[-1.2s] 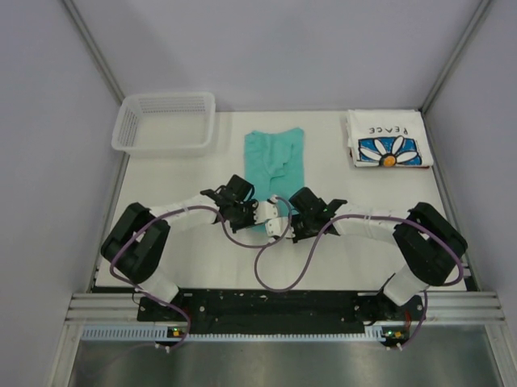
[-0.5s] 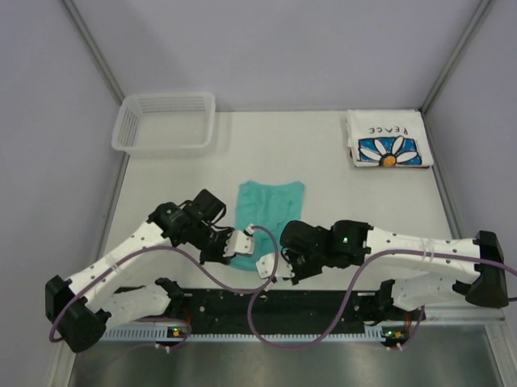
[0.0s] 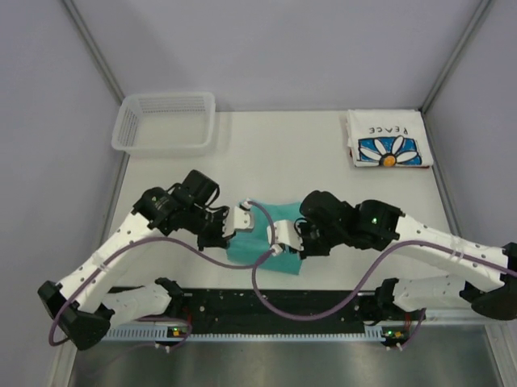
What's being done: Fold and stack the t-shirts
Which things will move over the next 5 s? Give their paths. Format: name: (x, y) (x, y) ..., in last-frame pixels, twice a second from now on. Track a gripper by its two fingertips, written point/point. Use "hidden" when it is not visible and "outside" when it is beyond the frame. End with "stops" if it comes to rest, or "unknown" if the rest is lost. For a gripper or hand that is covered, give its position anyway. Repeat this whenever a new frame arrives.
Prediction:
teal t-shirt: (267, 238) (266, 231) (267, 226) (268, 222) (271, 219) (271, 219) (269, 215) (269, 214) (265, 214) (263, 214) (277, 202)
robot's left gripper: (228, 246)/(228, 246) (237, 205)/(237, 205) (246, 198)/(246, 198) (242, 192)/(244, 194) (238, 174)/(240, 176) (257, 193)/(258, 193) (250, 186)/(251, 187) (248, 191)/(250, 192) (244, 211)/(246, 212) (240, 212)/(242, 212) (221, 188)/(225, 190)
robot's right gripper: (300, 248)/(300, 248) (303, 212)/(303, 212) (306, 207)/(307, 207) (303, 202)/(304, 199) (306, 179)/(313, 172) (297, 196)/(297, 196) (292, 189)/(301, 187) (295, 207)/(316, 210) (284, 200)/(295, 205) (288, 206)/(289, 206) (296, 191)/(297, 191)

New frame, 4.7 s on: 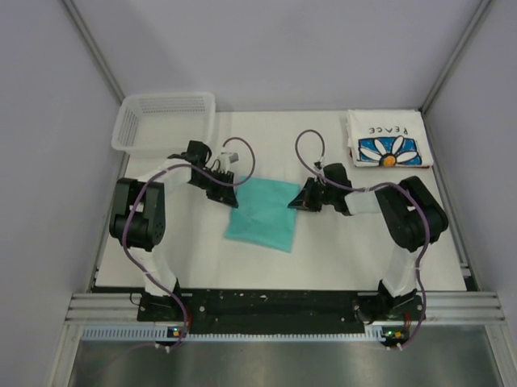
teal t-shirt: (263, 214) (284, 196) (314, 174) (344, 153) (361, 134) (376, 129) (382, 132) (388, 135) stops
robot's left gripper: (235, 205)/(238, 206) (215, 186)/(220, 188) (211, 186)/(216, 189) (205, 187)/(214, 193) (204, 187)/(212, 193) (202, 187)/(211, 193) (201, 185)/(210, 192) (200, 183)/(209, 190) (195, 184)/(210, 195) (190, 193)/(212, 204) (188, 183)/(212, 192)
robot's right gripper: (290, 205)/(290, 205) (304, 180)/(305, 180) (336, 153)/(337, 153) (357, 127)/(358, 127) (378, 106)/(378, 105) (398, 102)/(399, 102) (410, 115)/(411, 114) (409, 109)/(437, 98) (392, 117)/(426, 110) (359, 182)/(387, 183) (364, 191)/(393, 194)

